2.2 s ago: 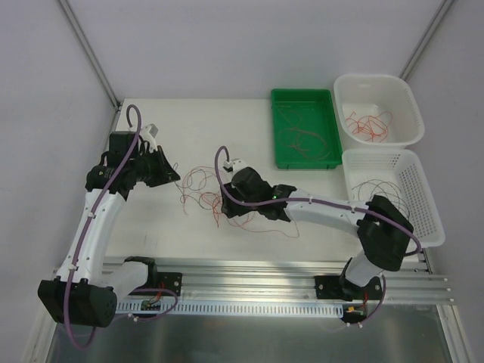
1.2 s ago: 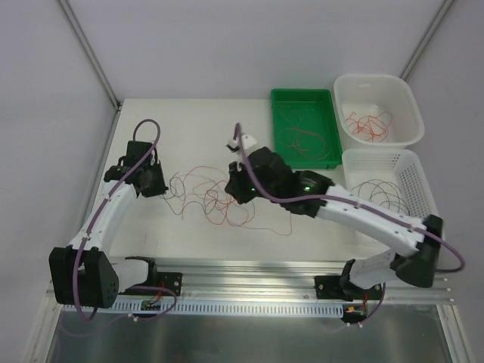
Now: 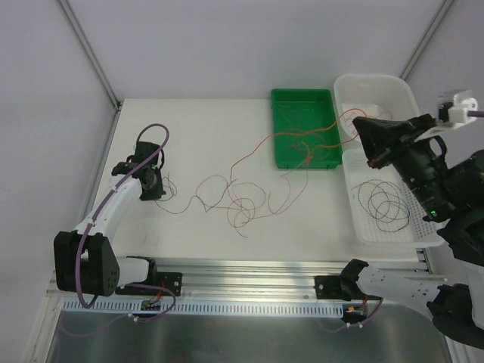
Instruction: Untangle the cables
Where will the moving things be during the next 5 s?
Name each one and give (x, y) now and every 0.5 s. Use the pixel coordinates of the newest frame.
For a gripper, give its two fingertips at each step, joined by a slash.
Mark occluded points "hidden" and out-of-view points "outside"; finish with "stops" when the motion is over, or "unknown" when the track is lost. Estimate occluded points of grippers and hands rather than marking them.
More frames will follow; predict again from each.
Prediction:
orange cable: (295, 155) (302, 200) (272, 194) (266, 188) (265, 184) (268, 184) (286, 184) (334, 179) (314, 155) (352, 125) (376, 108)
black cable: (185, 197) (173, 191) (168, 193) stops
robot's left gripper: (155, 198)/(156, 198) (154, 198)/(162, 197) (181, 184)/(203, 185) (212, 197)/(228, 206) (243, 202)/(261, 217) (266, 199)/(266, 200) (223, 187)/(224, 187) (206, 200)/(207, 199) (199, 190)/(222, 186) (180, 174)/(206, 172) (165, 190)/(192, 188)
robot's right gripper: (355, 117)/(355, 117) (290, 160)/(290, 160) (272, 163)/(272, 163) (268, 151)/(268, 151) (266, 143)/(266, 143) (270, 148)/(270, 148) (310, 159)/(310, 159) (351, 155)/(351, 155) (334, 145)/(334, 145) (370, 98)/(370, 98) (399, 77)/(399, 77)

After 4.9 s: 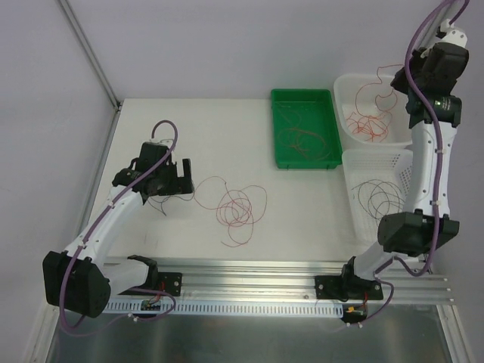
orange cable: (378, 100) (370, 128) stops
thin red cable: (242, 210) (242, 210) (242, 210) (242, 210) (242, 211) (258, 209) (313, 156) (331, 134) (317, 128) (307, 134) (304, 139)
robot's right gripper: (400, 74)/(400, 74) (371, 93)/(391, 104) (314, 111)/(338, 116) (246, 184)/(268, 180) (237, 204)/(246, 203) (271, 180)/(271, 180) (340, 95)/(340, 95) (349, 69)/(349, 69) (335, 60)/(335, 60) (312, 103)/(314, 103) (292, 129)/(309, 131)

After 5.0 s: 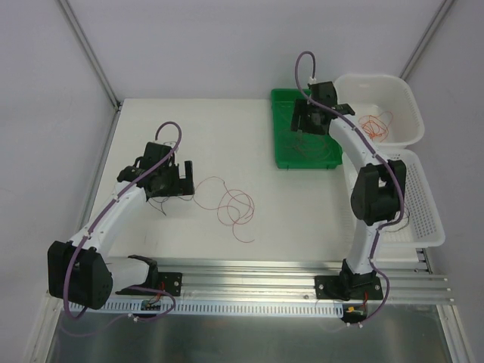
black cable: (168, 193) (168, 193) (170, 193) (184, 190) (217, 193) (234, 191) (237, 196) (244, 198) (295, 190) (355, 180) (367, 165)
robot's left gripper: (167, 193)/(193, 191) (146, 189)/(174, 185) (144, 196)/(169, 191) (171, 192)/(172, 192) (215, 169)/(215, 170) (228, 172)/(228, 173) (232, 175)/(233, 176) (230, 174)/(233, 177) (216, 167)/(238, 184) (181, 180)/(207, 187) (175, 188)/(201, 194)
robot's right gripper: (292, 129)/(309, 131) (284, 154)/(309, 151) (281, 191)/(306, 186) (268, 197)/(290, 188) (258, 188)/(277, 179) (248, 186)/(267, 181) (247, 183)/(257, 181) (265, 181)/(265, 181) (343, 137)/(343, 137) (414, 124)/(414, 124) (457, 93)/(457, 93)

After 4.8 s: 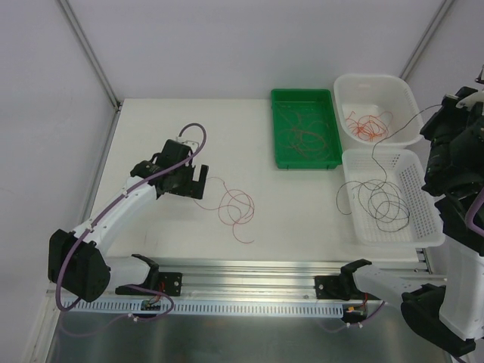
thin red cable: (231, 206) (231, 206) (231, 206) (231, 206) (231, 206) (231, 206) (231, 206) (231, 206) (231, 206) (231, 206) (248, 202)
black cable: (372, 170) (358, 155) (311, 136) (284, 113) (345, 141) (379, 182) (377, 197) stops
robot's right gripper: (451, 101)/(451, 101) (404, 62)/(404, 62) (319, 71)/(319, 71) (321, 64)/(321, 64) (420, 65)/(420, 65) (417, 157)/(417, 157) (380, 189)/(395, 204) (323, 167)/(346, 174) (248, 195)/(266, 193) (239, 206)/(254, 203) (257, 217)/(257, 217)

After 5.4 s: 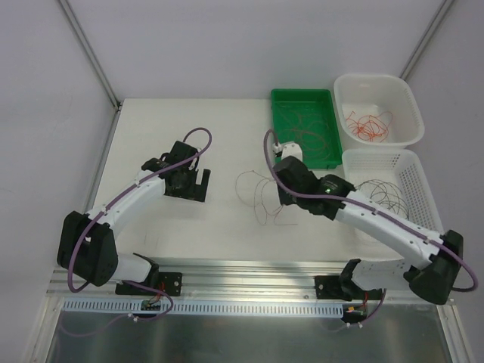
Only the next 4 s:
thin red cable: (265, 198) (305, 147) (311, 129) (310, 135) stops
robot's left gripper: (177, 195)/(202, 199) (177, 195)/(202, 199) (177, 194)/(202, 199) (177, 194)/(202, 199) (161, 185)/(190, 189) (129, 188)/(160, 187) (117, 205)/(146, 200) (123, 207)/(152, 201) (122, 207)/(151, 201)
robot's right gripper: (284, 190)/(284, 190) (330, 136)/(330, 136) (333, 108)/(334, 108) (313, 110)/(338, 115) (361, 119)/(396, 127) (389, 203)/(426, 212) (387, 222)/(423, 231) stops

